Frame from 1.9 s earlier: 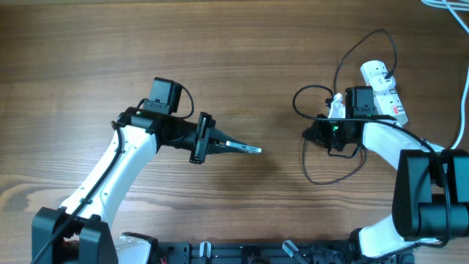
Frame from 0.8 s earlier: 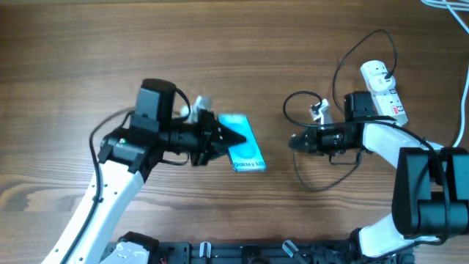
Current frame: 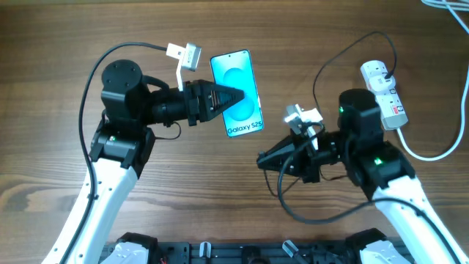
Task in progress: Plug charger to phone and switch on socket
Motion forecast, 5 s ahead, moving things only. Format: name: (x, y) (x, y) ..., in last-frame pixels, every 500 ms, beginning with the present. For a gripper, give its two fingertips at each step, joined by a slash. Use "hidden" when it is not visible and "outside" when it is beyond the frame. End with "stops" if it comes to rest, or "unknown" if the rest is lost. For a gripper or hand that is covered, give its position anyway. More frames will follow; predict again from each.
robot's right gripper: (258, 162)/(258, 162) (250, 151)/(250, 151) (248, 152)/(248, 151) stops

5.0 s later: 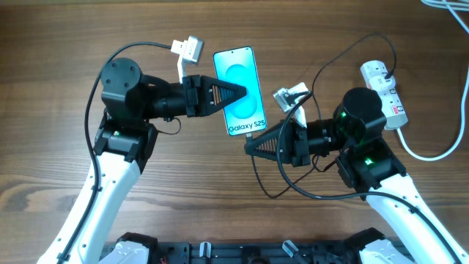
blue-screen smartphone: (240, 91) (240, 94) (244, 97) (242, 97) (241, 98) (242, 104) (229, 109) (229, 118) (232, 122) (235, 123) (238, 123)
robot's left gripper: (245, 92)/(245, 92) (244, 94)/(244, 94) (249, 100)/(249, 100) (248, 96)/(248, 96) (246, 99)/(246, 99) (246, 105)/(246, 105) (232, 108)/(232, 108) (230, 119)/(231, 118) (229, 123)/(234, 121) (225, 129)/(233, 125) (202, 101)/(203, 100)
robot's right gripper: (247, 148)/(247, 148) (244, 147)/(244, 146) (248, 153)/(244, 144) (245, 143)/(244, 143) (243, 144)/(243, 144) (250, 131)/(250, 122) (271, 118)/(297, 121) (292, 108)/(325, 111) (293, 109)/(326, 111) (293, 110)/(326, 112) (323, 97)/(361, 103)

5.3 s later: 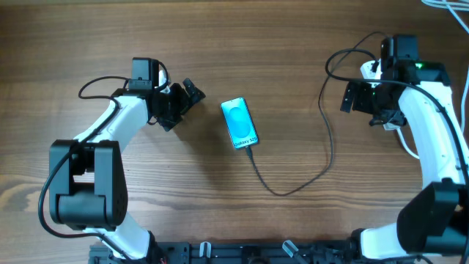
white power strip: (384, 95) (384, 95) (384, 95) (382, 95) (376, 97) stops
robot's right gripper: (346, 106)/(383, 115) (402, 88)/(432, 111) (396, 89)/(422, 112) (390, 90)/(417, 111) (387, 93)/(414, 115) (391, 96)/(414, 119) (386, 91)/(414, 110) (384, 94)/(413, 111) (383, 91)/(411, 109) (386, 91)/(413, 109) (382, 94)/(408, 111)

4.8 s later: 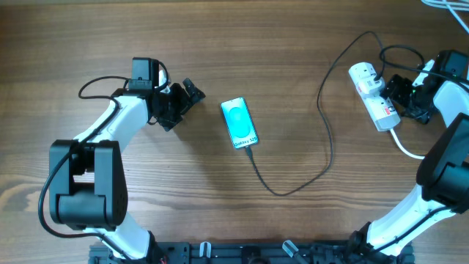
robot's left gripper: (183, 117)/(204, 96) (183, 117)/(204, 96) (183, 117)/(204, 96) (183, 117)/(204, 96) (183, 117)/(204, 96) (183, 117)/(204, 96) (182, 117)/(204, 96) (180, 108)/(202, 88) (156, 71)/(188, 65) (162, 103)/(193, 103) (166, 139)/(196, 140)
robot's right gripper: (381, 93)/(409, 110) (385, 92)/(413, 108) (367, 107)/(401, 110) (366, 108)/(397, 113) (374, 102)/(407, 113) (378, 76)/(413, 83) stops

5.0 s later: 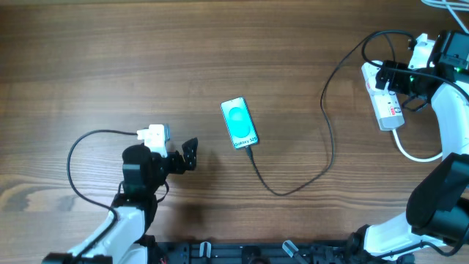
robot's left gripper: (166, 139)/(196, 140) (157, 151)/(189, 153) (142, 138)/(180, 145) (129, 139)/(168, 142) stops
robot's right gripper: (378, 76)/(413, 83) (378, 75)/(413, 83) (378, 75)/(413, 83) (378, 75)/(413, 82) (378, 75)/(413, 82) (376, 78)/(411, 86) (354, 83)/(393, 84) (343, 91)/(381, 89) (314, 118)/(343, 108) (321, 130)/(351, 129) (332, 138)/(362, 146)

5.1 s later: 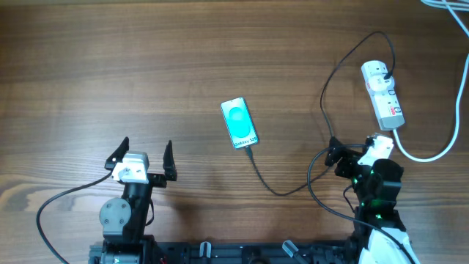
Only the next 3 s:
robot's right gripper: (333, 138)/(363, 147) (328, 143)/(362, 142) (335, 137)/(374, 132) (340, 135)/(381, 133) stops

